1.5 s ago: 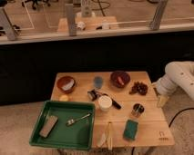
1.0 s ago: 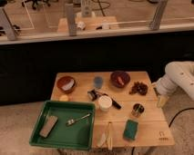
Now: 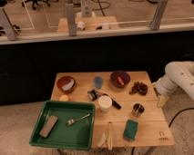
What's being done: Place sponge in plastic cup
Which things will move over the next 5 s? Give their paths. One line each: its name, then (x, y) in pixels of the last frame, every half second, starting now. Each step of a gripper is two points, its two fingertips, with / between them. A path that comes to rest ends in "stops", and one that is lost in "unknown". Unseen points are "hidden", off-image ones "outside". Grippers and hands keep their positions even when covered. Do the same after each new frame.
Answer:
robot's right gripper: (158, 107)/(149, 88) (158, 107)/(149, 88) (158, 107)/(149, 88) (158, 107)/(149, 88) (159, 109)/(147, 91) (161, 126)/(142, 107) (162, 135)/(139, 118) (152, 134)/(128, 123) (145, 134)/(122, 129) (146, 134)/(123, 128) (142, 131)/(119, 127)

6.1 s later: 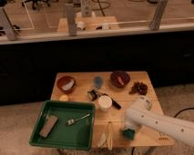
green sponge: (130, 130) (130, 129) (132, 123) (123, 105) (113, 89) (110, 82) (108, 82) (107, 80) (106, 79) (103, 79) (100, 78)
robot's right gripper: (135, 133)/(121, 130) (131, 131)/(126, 130) (133, 126)/(127, 125) (125, 107)/(119, 107) (111, 88)/(106, 88) (109, 84)/(104, 84) (108, 84)/(103, 85) (107, 82)/(102, 83) (106, 80)/(101, 80) (102, 80)/(98, 81) (99, 80)/(94, 80)

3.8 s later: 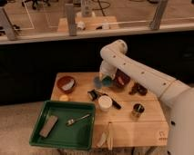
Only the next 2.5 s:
green sponge: (107, 79) (104, 79) (101, 79) (99, 79) stops
robot's right gripper: (107, 81)/(102, 81) (104, 80)/(99, 80) (100, 80)/(96, 80) (101, 79)/(91, 81) (105, 78)/(89, 80) (107, 77)/(90, 80)

